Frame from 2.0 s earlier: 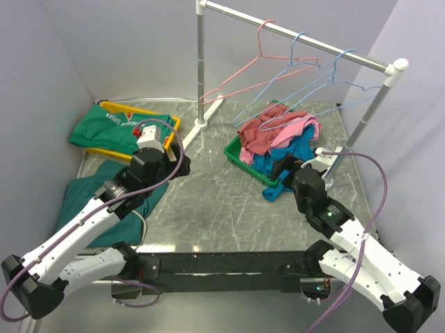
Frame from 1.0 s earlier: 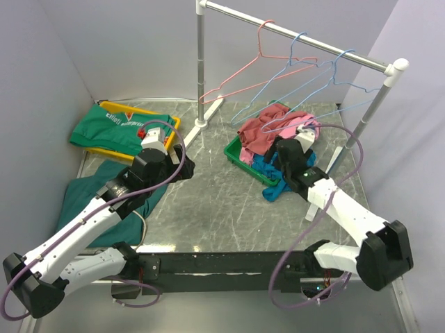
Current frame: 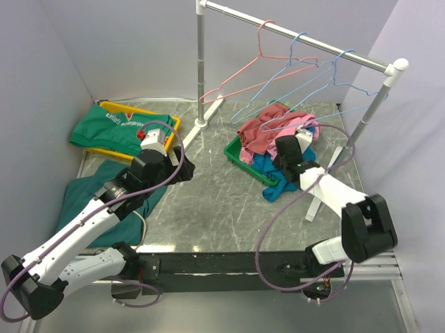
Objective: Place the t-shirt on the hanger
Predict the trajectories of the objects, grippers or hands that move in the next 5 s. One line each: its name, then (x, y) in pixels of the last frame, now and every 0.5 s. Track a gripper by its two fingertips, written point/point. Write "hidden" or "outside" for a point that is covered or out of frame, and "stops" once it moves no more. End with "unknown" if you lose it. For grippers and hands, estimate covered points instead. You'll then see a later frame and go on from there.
blue t-shirt: (285, 163) (286, 164) (286, 164) (289, 155) (295, 145) (278, 140) (251, 167) (234, 198) stops
light pink garment: (286, 137) (282, 138) (277, 139) (277, 140) (278, 142) (283, 142) stops
robot's left gripper: (170, 169)/(193, 166) (171, 171)/(194, 167) (172, 170)/(195, 167) (176, 168)/(198, 165) (184, 168)/(206, 166) (184, 168)/(205, 167) (165, 166)/(186, 161) (187, 196)/(205, 193) (213, 208)/(227, 207) (211, 221)/(226, 219) (214, 216)/(216, 216)
robot's right gripper: (281, 160)/(281, 160) (287, 149)/(287, 149) (292, 131)/(292, 131) (299, 115)/(299, 115) (309, 79)/(309, 79) (295, 59)/(295, 59) (236, 126)/(236, 126) (260, 164)/(260, 164) (262, 162)/(262, 162) stops

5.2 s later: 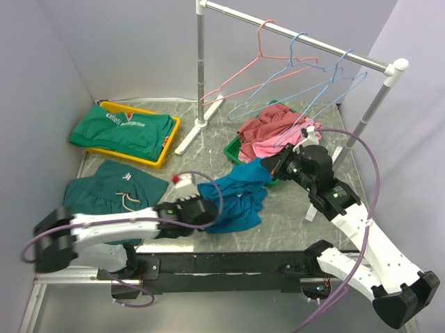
blue t-shirt: (234, 198) (208, 179) (206, 193) (205, 204) (203, 203) (203, 200) (212, 191) (221, 184) (220, 205) stops
robot's left gripper: (206, 205)/(206, 205) (168, 146)/(168, 146) (193, 193)/(193, 193) (195, 194)/(195, 194) (190, 190)/(190, 190) (181, 184)/(181, 184) (160, 145)/(160, 145) (190, 153)/(190, 153) (197, 183)/(210, 184) (175, 77)/(198, 81) (218, 71)/(235, 85)
robot's right gripper: (262, 160)/(262, 160) (264, 135)/(264, 135) (256, 194)/(270, 199) (225, 209)/(236, 207) (221, 210)/(225, 209) (227, 192)/(227, 192) (232, 148)/(232, 148) (238, 149)/(238, 149) (244, 192)/(244, 192) (239, 193)/(239, 193) (235, 196)/(236, 196)

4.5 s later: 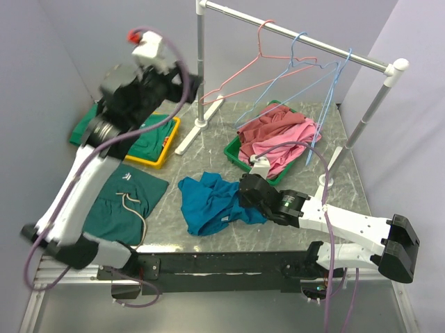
pink wire hanger: (260, 71) (260, 71) (262, 70) (250, 73) (238, 77) (212, 102) (190, 147) (190, 176) (194, 193) (195, 200) (195, 206)
robot's left gripper: (179, 72)/(202, 78) (219, 72)/(235, 85) (233, 86)/(238, 91) (236, 80)/(236, 80) (222, 82)/(222, 82) (192, 125)/(192, 125) (166, 170)/(166, 170) (162, 194)/(162, 194) (160, 208)/(160, 208) (156, 213)/(156, 213) (155, 218)/(155, 218)
robot's right gripper: (239, 193)/(239, 193) (235, 196)/(236, 196) (233, 196)/(234, 196) (234, 196)/(234, 196) (234, 196)/(235, 196) (237, 196)/(238, 196) (240, 196)/(241, 195) (245, 202)/(246, 201) (244, 203)/(245, 203) (250, 200)/(251, 200) (248, 195)/(249, 195)

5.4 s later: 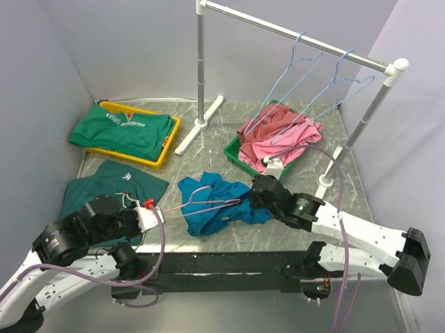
blue t-shirt: (220, 204) (220, 204) (223, 204) (230, 205) (236, 206) (236, 206) (236, 207) (237, 207) (239, 207) stops
pink wire hanger: (196, 207) (211, 205) (234, 209) (243, 213) (247, 216) (248, 217) (249, 218) (251, 217) (257, 215) stops
robot's left gripper: (155, 217)/(155, 217) (174, 214)/(174, 214) (203, 215)/(203, 215) (221, 226)/(221, 226) (223, 229)/(223, 229) (226, 228)/(226, 228) (224, 232)/(224, 232) (224, 233)/(224, 233) (233, 229)/(233, 229) (237, 228)/(237, 228) (239, 227)/(239, 227)
robot's right gripper: (249, 193)/(249, 193) (235, 183)/(235, 183) (246, 187)/(246, 187) (255, 198)/(255, 198) (251, 200)/(259, 199) (255, 199)/(268, 198) (262, 192)/(280, 196) (271, 185)/(281, 187) (267, 191)/(276, 190) (253, 201)/(266, 199) (255, 197)/(265, 196)

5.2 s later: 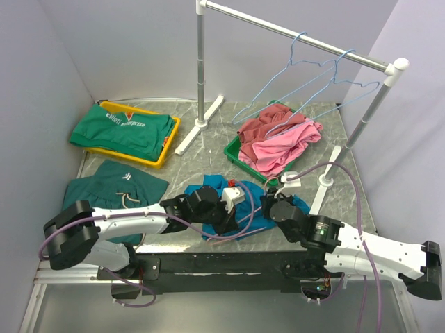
pink wire hanger: (259, 215) (260, 215) (260, 216) (259, 216) (257, 215) (257, 216) (257, 218) (255, 215) (256, 212) (261, 208) (264, 205)
robot's left gripper: (239, 228)/(239, 228) (239, 228)/(239, 228) (239, 231)/(240, 231) (238, 224)/(243, 229) (220, 196)/(232, 200) (220, 221)/(228, 224) (227, 227)/(235, 231) (231, 231)/(231, 231) (225, 228)/(225, 228) (219, 216)/(219, 216) (215, 220)/(215, 220)
robot's right gripper: (261, 196)/(264, 196) (260, 197)/(268, 196) (254, 195)/(268, 195) (263, 193)/(263, 193) (262, 194)/(262, 194) (259, 198)/(259, 198) (258, 200)/(258, 200) (259, 197)/(259, 197) (266, 191)/(266, 191) (268, 187)/(268, 187) (279, 185)/(279, 185)

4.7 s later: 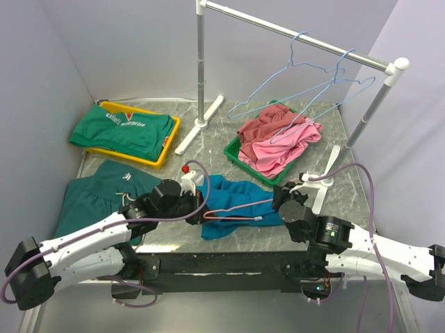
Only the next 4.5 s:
blue t-shirt: (238, 207) (238, 207) (238, 206) (236, 205) (230, 203) (228, 199) (224, 194) (216, 193) (216, 199) (216, 200)
pink wire hanger: (263, 206) (265, 204) (263, 203) (253, 198) (243, 187) (239, 179) (238, 173) (231, 167) (224, 175) (224, 175)
robot's left gripper: (216, 217)/(216, 217) (209, 215)/(209, 215) (201, 204)/(201, 204) (203, 189)/(203, 189) (204, 177)/(204, 177) (206, 172)/(210, 176) (183, 141)/(198, 158) (173, 145)/(185, 159) (186, 168)/(195, 179) (181, 172)/(191, 187)
robot's right gripper: (275, 185)/(275, 185) (281, 184)/(281, 184) (279, 185)/(279, 185) (271, 175)/(271, 175) (261, 155)/(261, 155) (252, 143)/(252, 143) (254, 132)/(254, 132) (243, 129)/(243, 129) (231, 135)/(231, 135) (228, 136)/(228, 136)

